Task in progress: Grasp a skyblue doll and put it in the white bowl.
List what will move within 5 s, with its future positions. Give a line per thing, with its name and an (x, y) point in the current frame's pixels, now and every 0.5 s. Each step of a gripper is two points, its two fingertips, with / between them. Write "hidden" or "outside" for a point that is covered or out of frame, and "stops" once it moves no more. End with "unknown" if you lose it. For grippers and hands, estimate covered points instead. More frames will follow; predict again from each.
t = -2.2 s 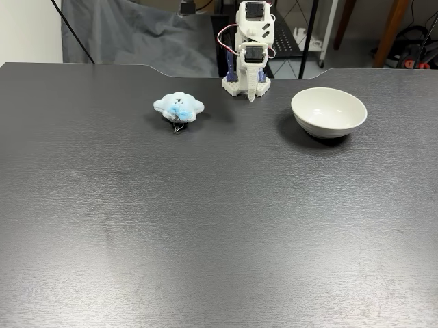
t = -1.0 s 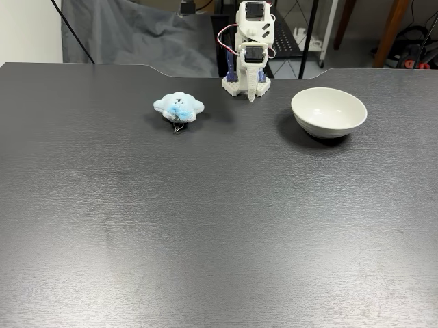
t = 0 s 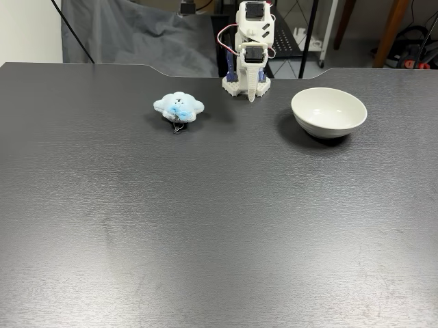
gripper: (251, 102)/(251, 102) (251, 102)/(251, 102) (251, 102)/(251, 102) (251, 102)/(251, 102) (261, 41)/(261, 41) outside outside outside (184, 54)/(184, 54) (187, 58)/(187, 58) (185, 58)/(185, 58)

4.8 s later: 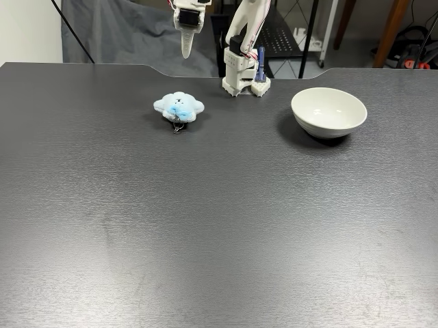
gripper: (186, 58)/(186, 58) (187, 68)/(187, 68) (188, 75)/(188, 78) (178, 67)/(183, 88) (177, 68)/(191, 88) (179, 85)/(192, 107) (177, 89)/(190, 111) (179, 92)/(191, 115) (177, 100)/(188, 122) (177, 101)/(186, 124) (178, 103)/(182, 113)

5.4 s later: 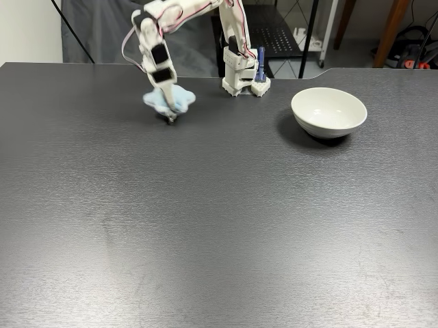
sky-blue plush doll: (169, 100) (158, 57) (177, 39) (283, 34) (341, 38) (343, 57) (335, 79) (329, 100) (330, 113) stops
gripper: (171, 100)/(174, 109) (155, 68)/(153, 74) (166, 44)/(166, 47) (282, 46)/(299, 42) (343, 40)/(363, 34) (342, 74)/(360, 74) (326, 96)/(342, 100) (325, 99)/(345, 104) (322, 94)/(363, 105) (338, 66)/(387, 57) outside

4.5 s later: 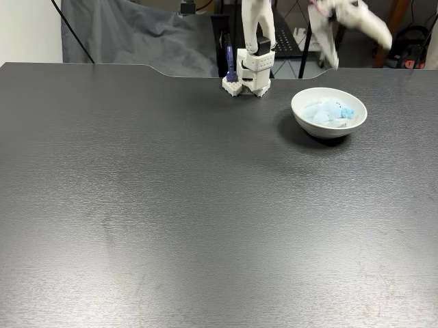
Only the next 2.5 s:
gripper: (338, 66)/(387, 57) outside outside outside (249, 69)/(249, 69) (247, 102)/(247, 102)

